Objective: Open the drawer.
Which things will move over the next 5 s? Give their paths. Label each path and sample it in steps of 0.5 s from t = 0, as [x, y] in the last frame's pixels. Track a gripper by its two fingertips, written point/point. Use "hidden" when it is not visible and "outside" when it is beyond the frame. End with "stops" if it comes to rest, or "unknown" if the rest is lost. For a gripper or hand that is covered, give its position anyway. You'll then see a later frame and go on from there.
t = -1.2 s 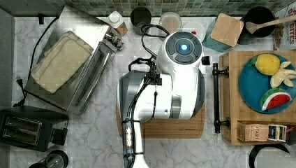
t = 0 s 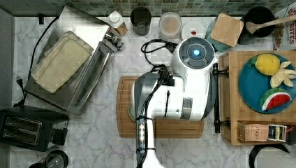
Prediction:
wooden drawer with black handle: [250, 98] [250, 98] [250, 98] [250, 98] [250, 98] [250, 98] [250, 98] [250, 98] [249, 98] [231, 98] [207, 99]
gripper: [190, 80]/[167, 75] [205, 80]/[183, 77] [219, 96]/[198, 94] [228, 90]/[206, 87] [224, 88]/[203, 85] [222, 90]/[202, 87] [222, 91]/[203, 87] [220, 92]/[200, 90] [217, 92]/[199, 88] [198, 89]/[180, 85] [172, 90]/[154, 85]

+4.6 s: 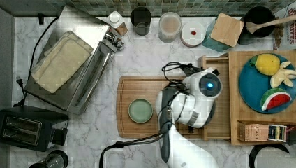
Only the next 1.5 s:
wooden drawer with black handle: [228, 98] [206, 99] [205, 99] [203, 99]
gripper: [193, 89]/[175, 84] [168, 90]/[150, 86] [169, 93]/[151, 89] [169, 94]/[150, 89]

